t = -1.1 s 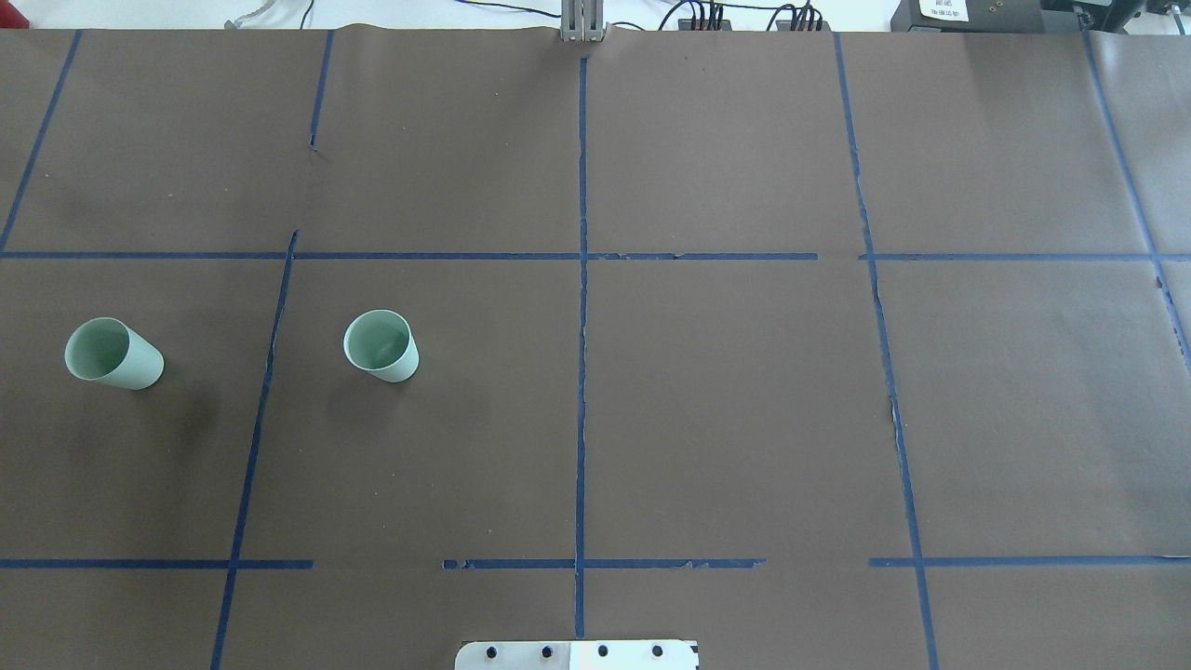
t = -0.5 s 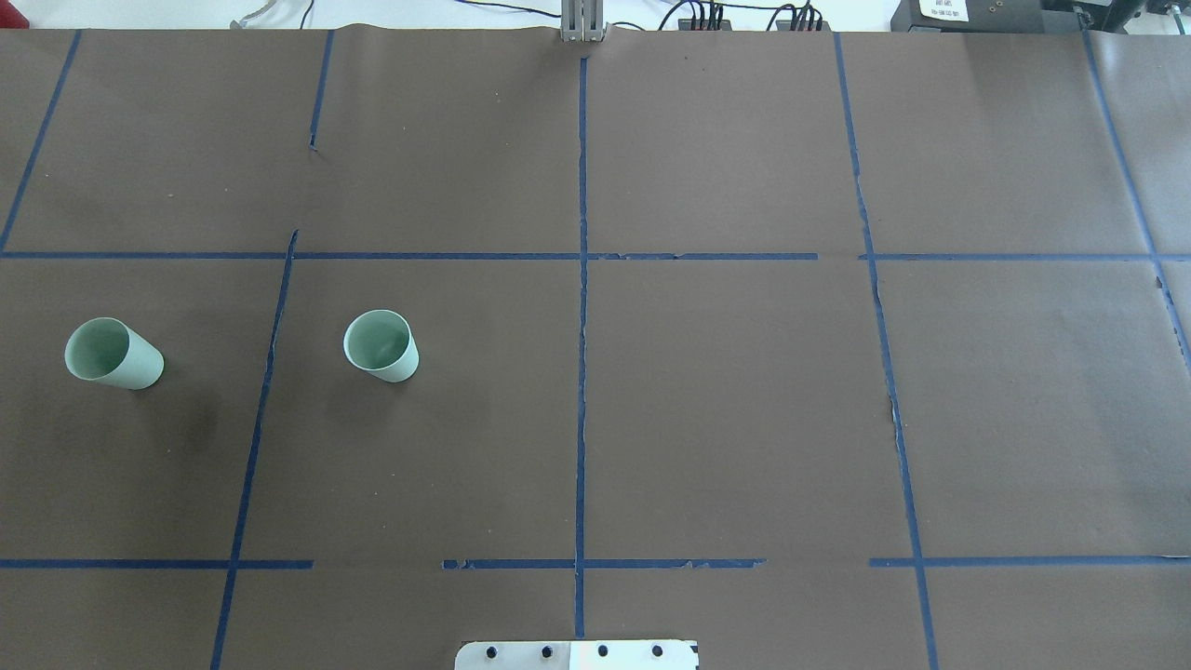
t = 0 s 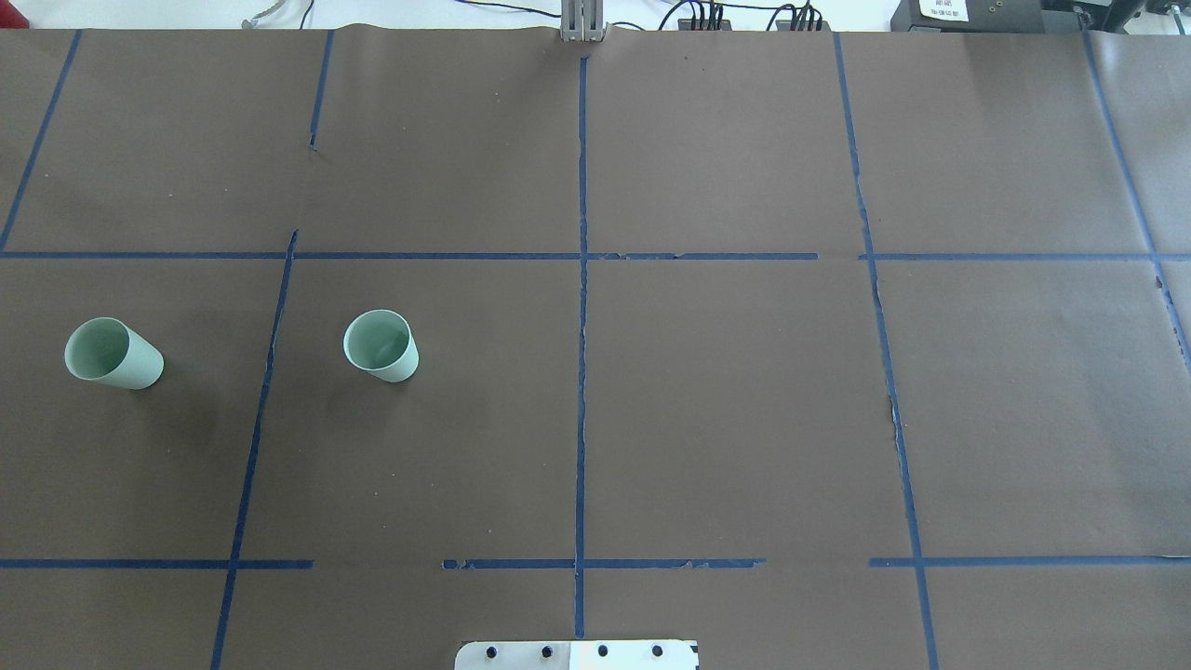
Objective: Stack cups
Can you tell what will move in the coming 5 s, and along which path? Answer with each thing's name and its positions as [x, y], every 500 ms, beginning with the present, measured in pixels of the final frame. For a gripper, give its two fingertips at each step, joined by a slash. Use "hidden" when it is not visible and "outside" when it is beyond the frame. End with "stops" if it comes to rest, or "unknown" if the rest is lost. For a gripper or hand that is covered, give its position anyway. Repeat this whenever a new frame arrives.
pale green cup: [114, 354] [114, 354] [114, 354] [114, 354] [115, 353] [123, 342] [149, 285] [240, 267] [311, 288] [348, 309] [357, 313]
black robot gripper: outside [33, 275]/[0, 290] [97, 326]/[21, 341] [115, 346]/[42, 359] [112, 354]/[67, 362] [102, 348]/[92, 352] [123, 294]/[113, 298] [212, 281]/[201, 286] [284, 301]/[273, 307] [324, 319]/[313, 326] [333, 322]/[321, 329]

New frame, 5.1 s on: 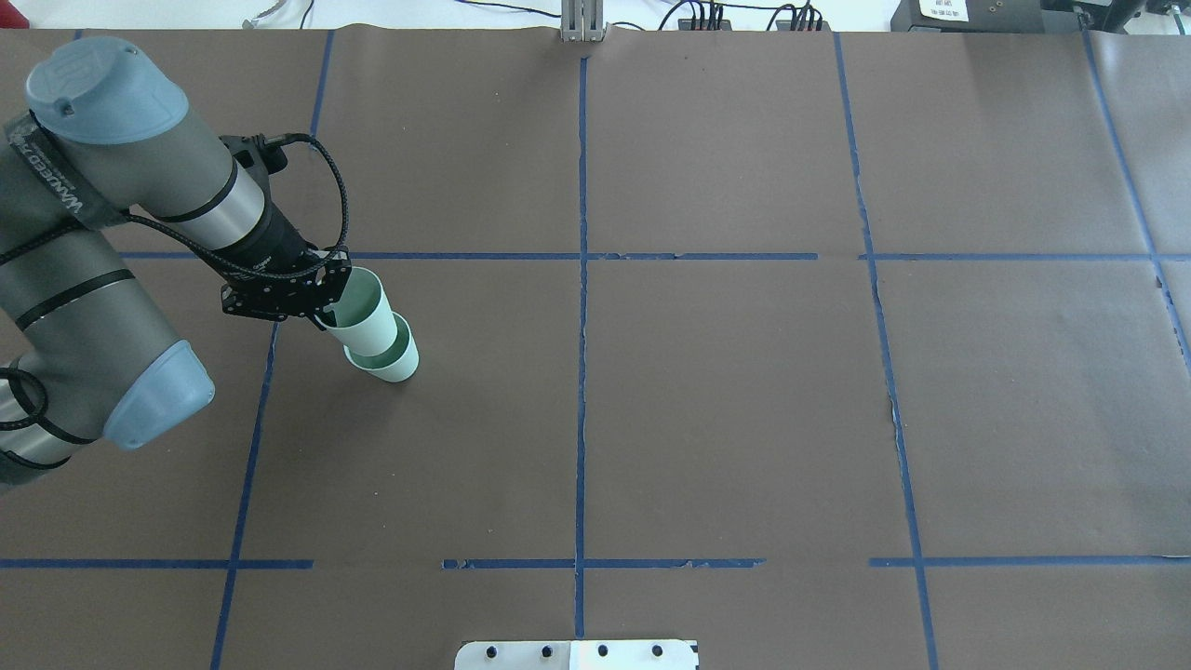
pale green cup: [357, 313] [376, 338] stops
black robot gripper: [333, 322]/[322, 329] [357, 310]/[298, 329] [324, 258]/[238, 285] [177, 208]/[91, 214] [86, 190]/[0, 188] outside outside outside outside outside outside

